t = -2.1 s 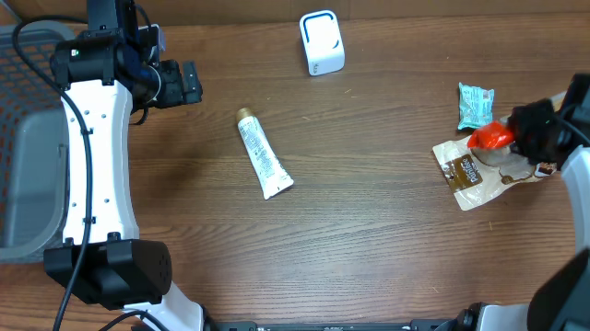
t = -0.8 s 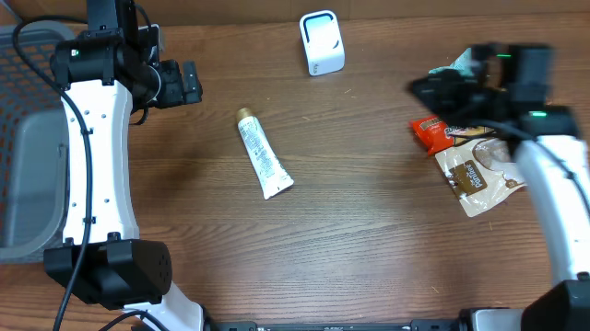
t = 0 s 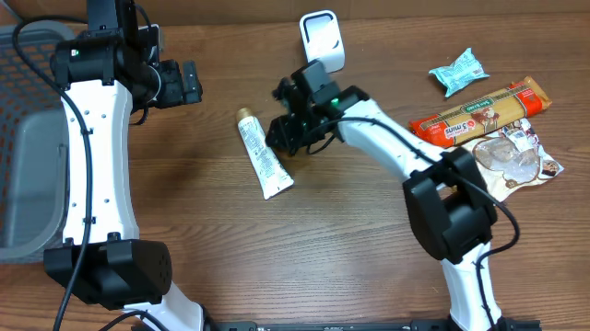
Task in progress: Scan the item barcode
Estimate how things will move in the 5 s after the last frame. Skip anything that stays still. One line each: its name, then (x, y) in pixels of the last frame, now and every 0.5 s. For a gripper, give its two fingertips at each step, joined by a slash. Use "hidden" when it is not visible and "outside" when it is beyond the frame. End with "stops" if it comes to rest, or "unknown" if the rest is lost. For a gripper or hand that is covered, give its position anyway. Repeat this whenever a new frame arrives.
white tube with gold cap: (264, 154) (264, 154) (265, 154) (281, 162) (298, 134) (316, 106) (336, 48) hidden hidden (343, 28) (340, 33)
robot's right gripper: (268, 144)/(282, 139) (265, 156)/(274, 151) (266, 160)/(272, 158) (285, 161)/(285, 161) (335, 105)/(335, 104) (335, 106)/(335, 106) (324, 52)/(325, 52) (344, 22)/(344, 22) (357, 34)/(357, 34) (349, 46)/(349, 46) (350, 51)/(350, 51)

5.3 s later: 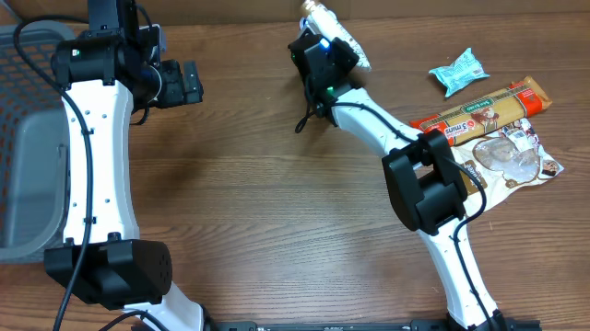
white tube with gold cap: (337, 36) (337, 41) hidden hidden (503, 170) (498, 188) (498, 194) stops
robot's right gripper: (345, 47)/(345, 47) (347, 53)/(347, 53) (498, 93)/(498, 93) (505, 145)/(505, 145) (472, 146)/(495, 175) (482, 129)/(526, 163) (499, 166)/(546, 197) (505, 166)/(552, 196) (468, 172)/(515, 183) (457, 181)/(500, 190) (458, 179)/(502, 188)

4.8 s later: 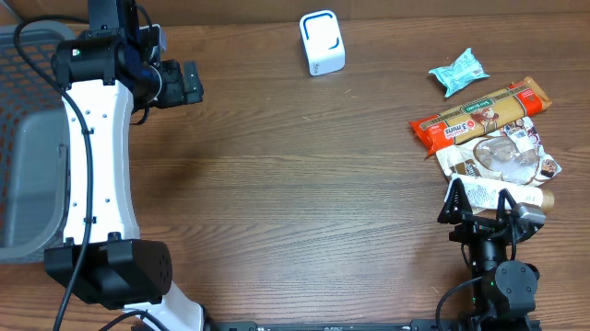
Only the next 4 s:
robot's left gripper: (151, 101)/(199, 91) (151, 101)/(199, 91) (151, 101)/(199, 91) (144, 92)/(199, 84) (111, 99)/(180, 99) (183, 161)/(236, 176) (191, 188)/(240, 201) stops

